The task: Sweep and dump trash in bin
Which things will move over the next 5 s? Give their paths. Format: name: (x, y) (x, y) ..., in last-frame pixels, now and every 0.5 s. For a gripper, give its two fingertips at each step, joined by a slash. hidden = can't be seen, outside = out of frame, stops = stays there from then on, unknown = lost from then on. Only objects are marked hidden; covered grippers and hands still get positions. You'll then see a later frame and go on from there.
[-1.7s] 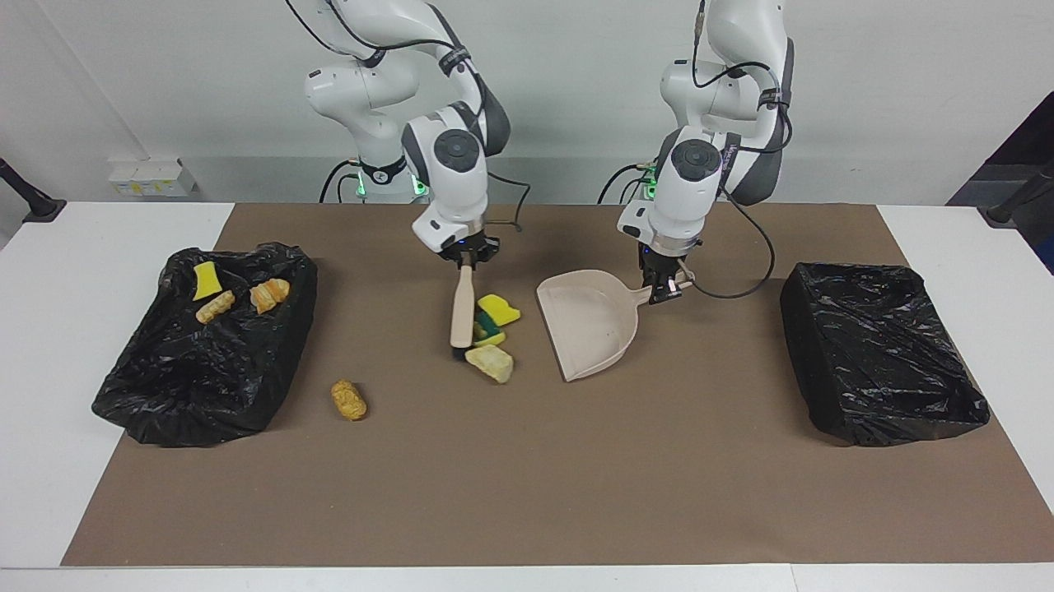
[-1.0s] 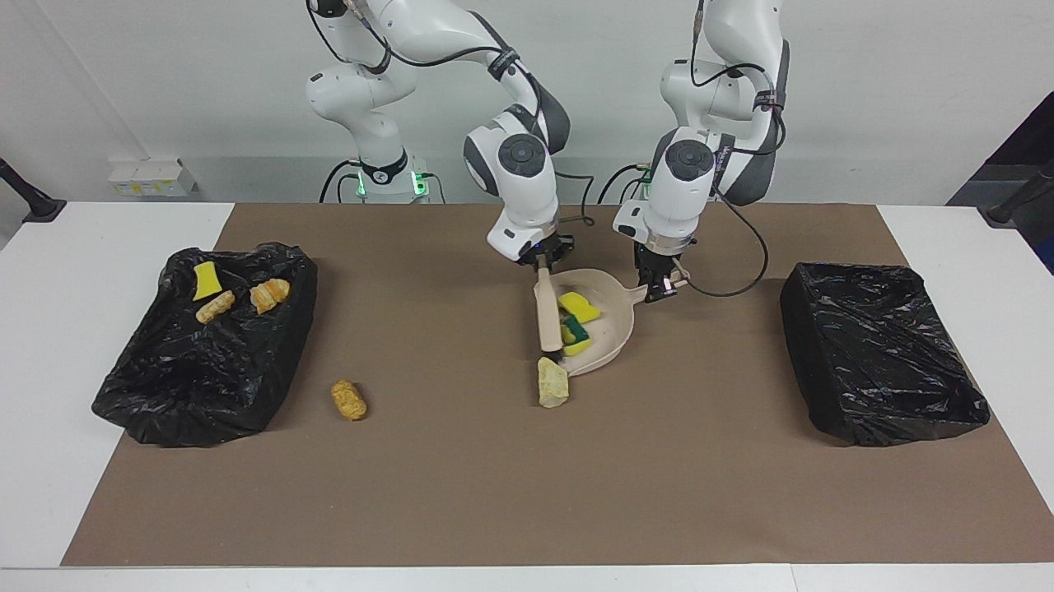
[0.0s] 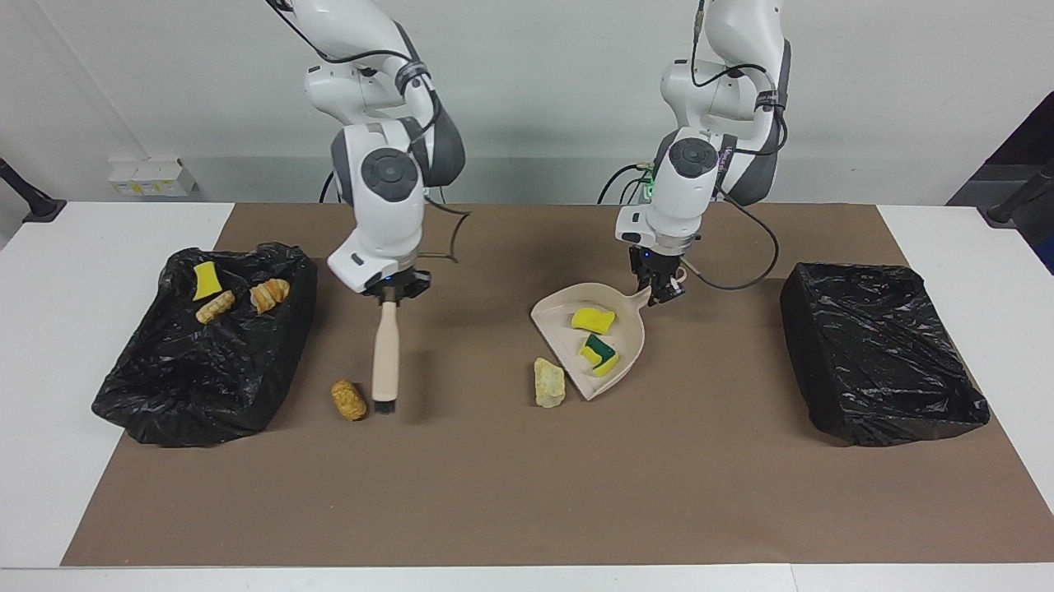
beige hand brush: (385, 350) (322, 379) (358, 390) (432, 379) (508, 362) (564, 335) (548, 330) (496, 339) (472, 335) (498, 312) (550, 285)
beige dustpan: (591, 334) (591, 334) (591, 334) (591, 334) (591, 334) (592, 335) (599, 342) (622, 359) (697, 366) (810, 346) (893, 309)
yellow sponge piece: (593, 319) (593, 319) (593, 319) (593, 319) (593, 319) (595, 316) (592, 313) (604, 331) (667, 339) (770, 319) (852, 284)
green and yellow sponge: (599, 354) (599, 354) (599, 354) (599, 354) (602, 353) (614, 343) (622, 334) (643, 348) (714, 350) (821, 329) (904, 293)
pale bread piece: (548, 381) (548, 381) (548, 381) (548, 381) (559, 379) (607, 360) (619, 354) (644, 373) (724, 378) (837, 358) (920, 322)
golden brown nugget: (348, 400) (348, 400) (380, 397) (453, 383) (531, 365) (587, 338) (593, 335) (610, 356) (683, 366) (791, 347) (871, 311)
robot's left gripper: (643, 295)/(652, 305) (643, 295)/(652, 305) (643, 295)/(652, 305) (643, 295)/(653, 305) (643, 295)/(653, 305) (644, 295)/(653, 305) (643, 296)/(653, 305) (646, 305)/(659, 312) (717, 303)/(734, 308) (815, 280)/(833, 286) (912, 234)/(930, 239)
robot's right gripper: (370, 306)/(384, 307) (310, 329)/(324, 329) (334, 344)/(347, 343) (416, 338)/(429, 335) (484, 323)/(495, 319) (539, 298)/(550, 293) (530, 286)/(541, 281) (469, 302)/(480, 299) (446, 290)/(459, 287) (483, 269)/(496, 267) (549, 239)/(560, 239)

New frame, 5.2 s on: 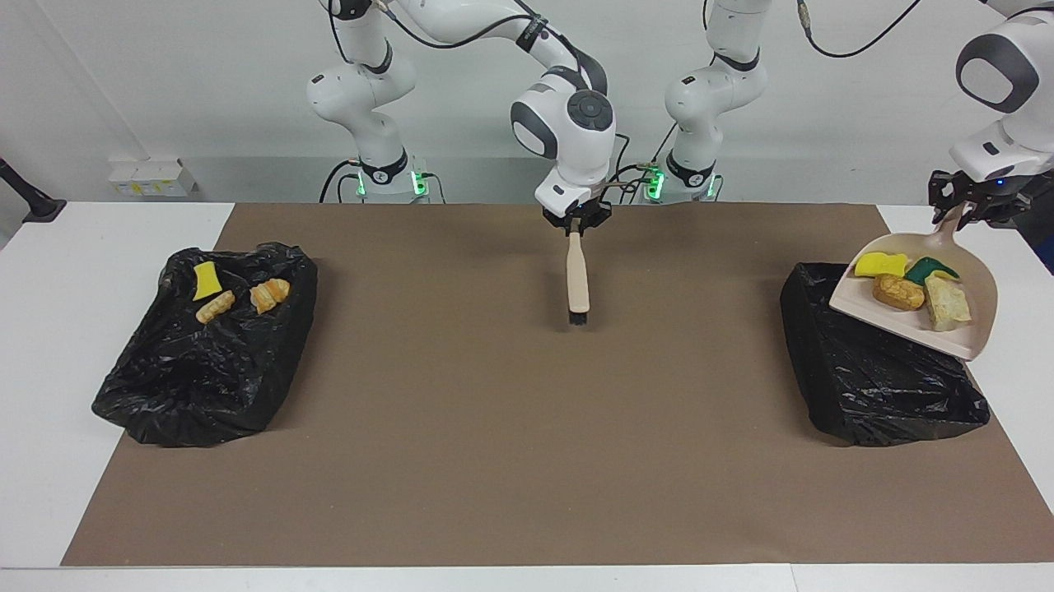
beige dustpan: (919, 289) (933, 281) (939, 281) (953, 285) (950, 301) (913, 324) (839, 345) (728, 359) (628, 376) (576, 393) (576, 389)
yellow sponge piece: (881, 265) (902, 257) (888, 273) (879, 293) (862, 313) (845, 322) hidden (848, 324) stops
green and yellow sponge: (932, 273) (947, 268) (912, 300) (885, 328) (876, 343) (876, 347) hidden (886, 344) stops
pale bread piece: (947, 303) (952, 299) (900, 345) (864, 362) (851, 357) (850, 357) hidden (850, 357) stops
golden brown nugget: (898, 291) (896, 286) (856, 288) (839, 292) (845, 300) (848, 306) hidden (848, 306) stops
robot's left gripper: (939, 219)/(958, 225) (985, 212)/(1004, 220) (1000, 214)/(1018, 224) (1010, 213)/(1028, 223) (1038, 217)/outside (966, 247)/(988, 256) (866, 268)/(888, 274) (729, 283)/(748, 287) (635, 307)/(651, 311) (579, 328)/(595, 331) (575, 326)/(590, 328)
robot's right gripper: (568, 234)/(579, 234) (569, 234)/(579, 234) (563, 239)/(584, 238) (544, 231)/(587, 232) (473, 238)/(522, 234) (360, 249)/(416, 244) (252, 229)/(313, 229) (246, 211)/(305, 211) stops

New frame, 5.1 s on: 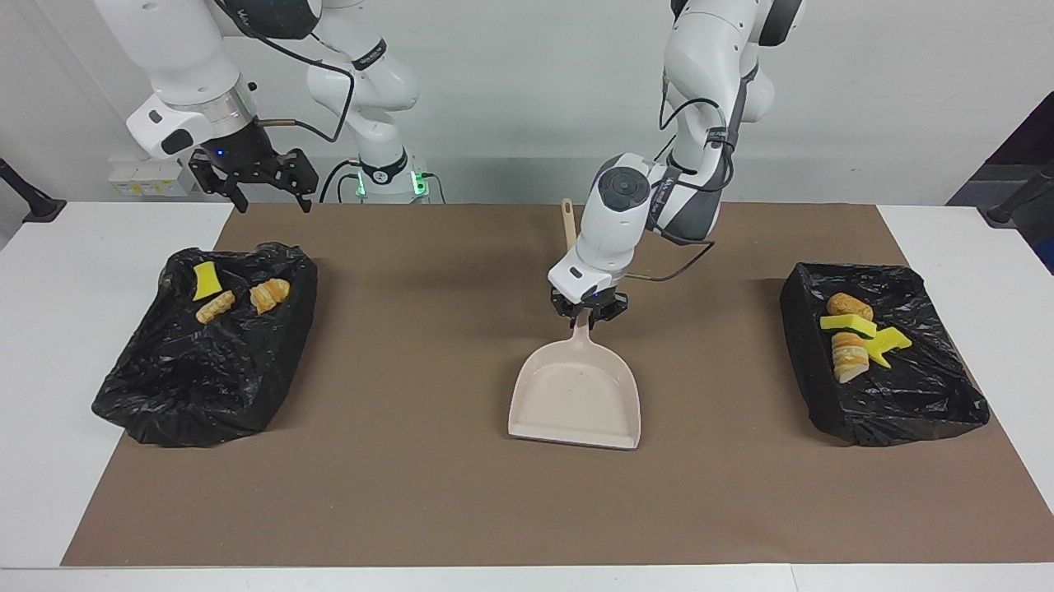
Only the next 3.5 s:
robot's left gripper: (573, 326)/(588, 327) (565, 326)/(584, 327) (607, 331)/(652, 326) (691, 317)/(739, 314) (784, 283)/(835, 286) (823, 235)/(880, 236) (824, 222)/(883, 223) (822, 203)/(880, 204)

